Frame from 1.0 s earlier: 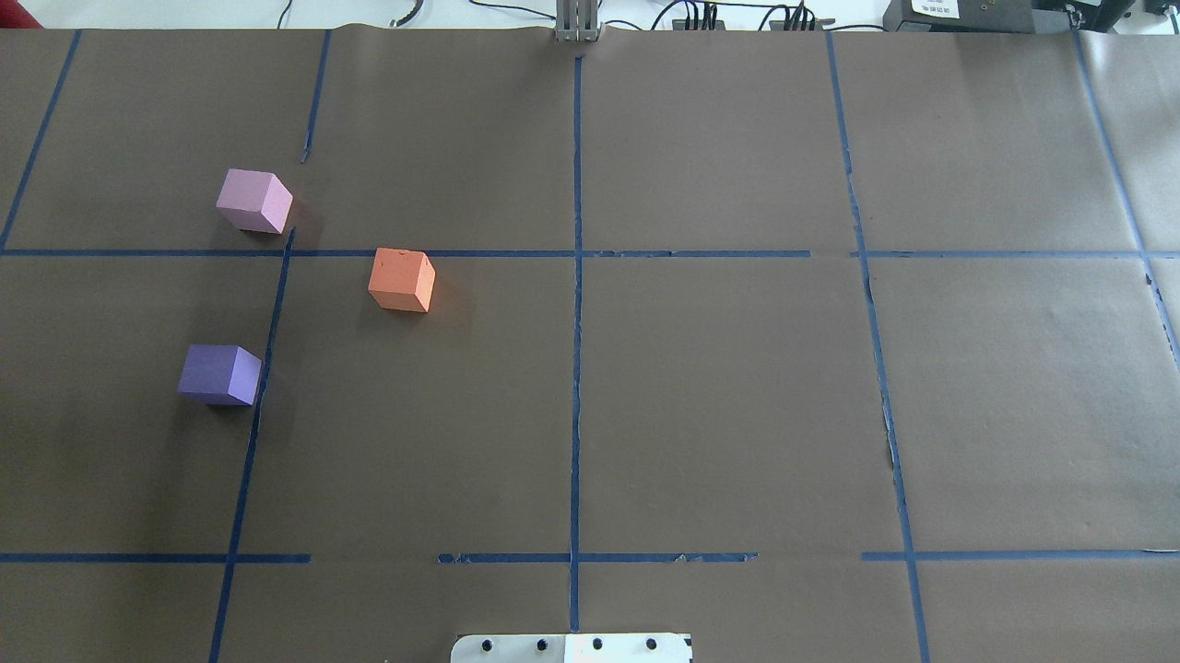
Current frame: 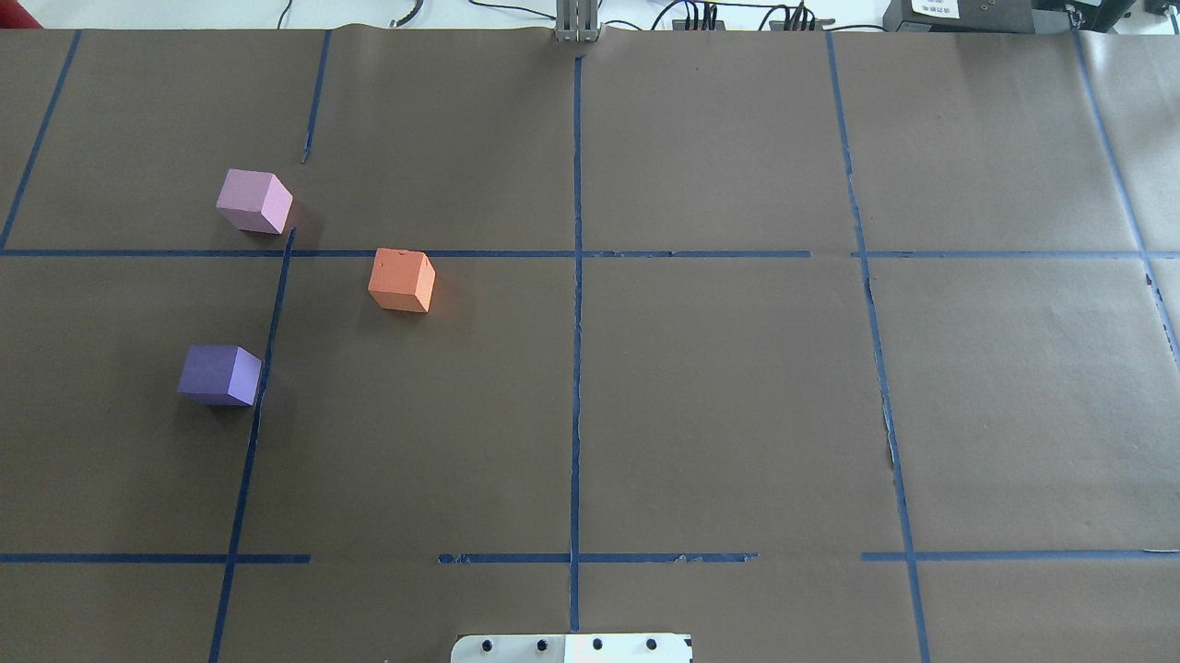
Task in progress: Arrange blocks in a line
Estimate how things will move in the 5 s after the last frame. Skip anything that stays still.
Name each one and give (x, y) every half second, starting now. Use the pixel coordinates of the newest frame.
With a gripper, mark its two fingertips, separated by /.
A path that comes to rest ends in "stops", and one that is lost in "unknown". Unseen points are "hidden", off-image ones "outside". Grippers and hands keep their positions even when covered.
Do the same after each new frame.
orange cube: (402, 280) (402, 280) (402, 280) (402, 280) (402, 280) (392, 267) (323, 261) (248, 266) (230, 271) (235, 277) (238, 280)
robot's left gripper: outside (127, 174)/(192, 185) (330, 243)/(397, 248) (360, 264)/(425, 266) (374, 294)/(437, 296) (388, 295)/(430, 297) (315, 282)/(355, 281) (215, 288)/(255, 290) (214, 288)/(255, 290) (199, 283)/(264, 286) (131, 221)/(200, 224)

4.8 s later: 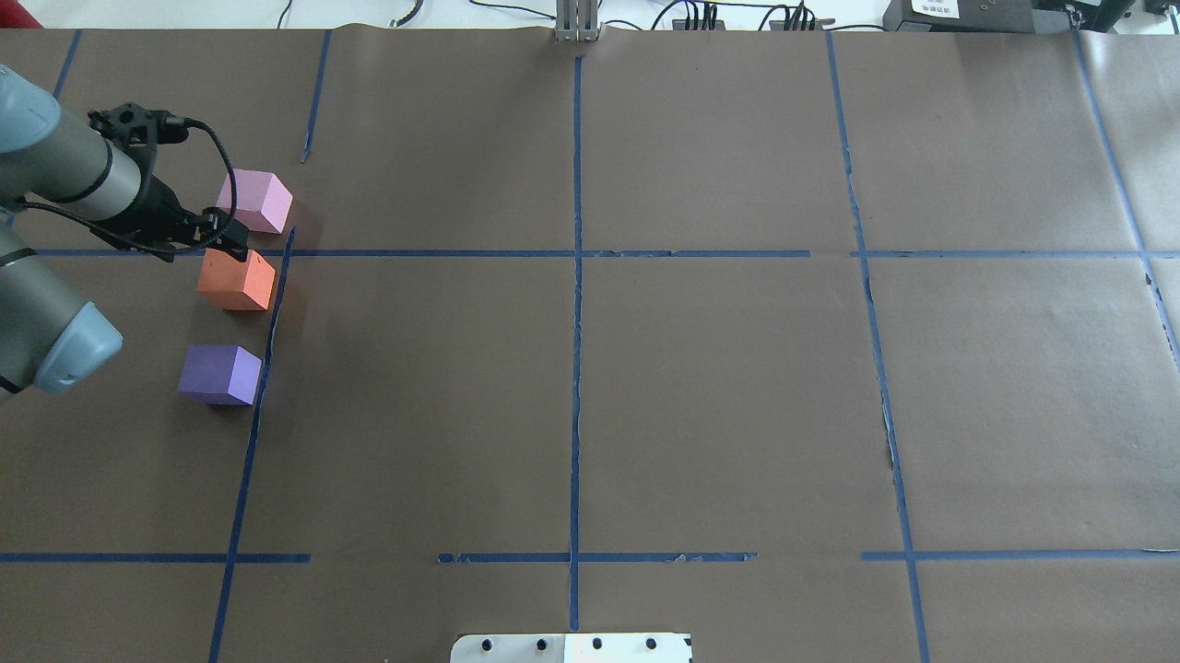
robot's left gripper: (176, 257)/(243, 259) outside/(74, 186) outside outside outside outside stops

